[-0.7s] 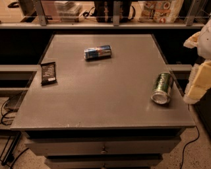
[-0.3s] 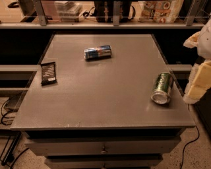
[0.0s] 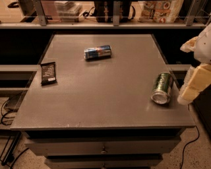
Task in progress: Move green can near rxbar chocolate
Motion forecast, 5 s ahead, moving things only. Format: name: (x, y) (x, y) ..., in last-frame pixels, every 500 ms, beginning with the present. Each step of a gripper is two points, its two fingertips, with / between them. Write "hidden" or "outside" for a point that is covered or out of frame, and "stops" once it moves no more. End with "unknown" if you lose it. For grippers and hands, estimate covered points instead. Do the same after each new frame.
green can: (163, 88) (163, 88) (163, 88) (163, 88) (162, 87) (160, 84) (152, 73) (144, 65) (126, 65) (103, 68) (81, 71)
robot gripper: (182, 101)/(182, 49) (171, 101)/(175, 57) (163, 100)/(170, 62) (157, 100)/(166, 66) (156, 100)/(165, 70) (153, 97)/(161, 71) (146, 86)/(151, 60) (139, 77)/(144, 51) (121, 76)/(126, 51) (98, 79)/(104, 54) (76, 80)/(84, 57)

